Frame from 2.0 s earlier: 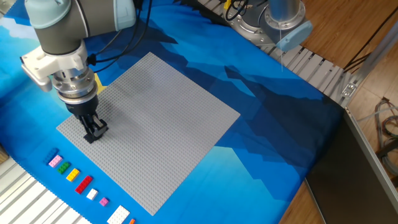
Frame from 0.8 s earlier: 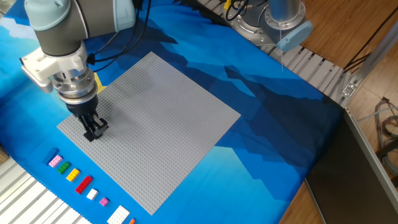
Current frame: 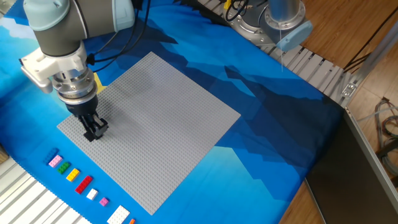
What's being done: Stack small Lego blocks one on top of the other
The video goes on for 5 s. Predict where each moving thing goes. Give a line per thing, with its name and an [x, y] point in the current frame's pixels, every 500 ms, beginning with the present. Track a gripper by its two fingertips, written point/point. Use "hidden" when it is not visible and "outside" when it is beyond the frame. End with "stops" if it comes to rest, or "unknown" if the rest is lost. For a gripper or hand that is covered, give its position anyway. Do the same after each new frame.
gripper: [99, 137]/[90, 129] [98, 137]/[89, 129] [96, 137]/[88, 130] [91, 134]/[88, 131] [88, 135]/[87, 135] [89, 133]/[88, 133] [90, 130]/[90, 130] [92, 129]/[92, 129] [94, 129]/[94, 129] stops

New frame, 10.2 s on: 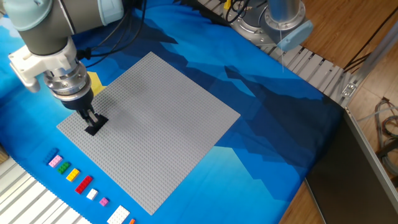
gripper: [93, 125]/[93, 125] [92, 125]/[92, 125] [87, 123]/[87, 123] [85, 124]/[85, 124] [86, 121]/[86, 121] [87, 117]/[86, 117] [90, 116]/[89, 116] stops

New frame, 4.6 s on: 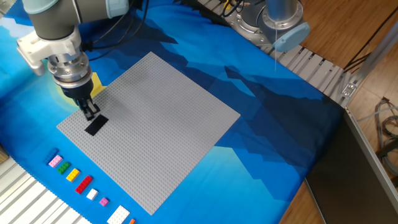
gripper: [90, 118]/[90, 118] [91, 118]/[91, 118] [91, 119]/[91, 119] [90, 120]/[90, 120] [90, 120]/[89, 120] [85, 122]/[85, 121] [84, 122]/[84, 122] [85, 122]/[85, 122] [95, 116]/[94, 115] stops

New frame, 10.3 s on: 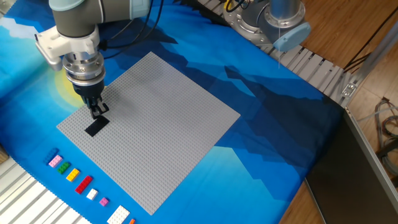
gripper: [97, 117]/[96, 116] [96, 117]/[96, 116] [96, 117]/[96, 117] [96, 117]/[96, 117] [96, 116]/[96, 116] [96, 118]/[96, 117] [97, 122]/[96, 122] [96, 128]/[96, 127] [96, 131]/[96, 131] [97, 134]/[96, 134] [97, 135]/[97, 135]

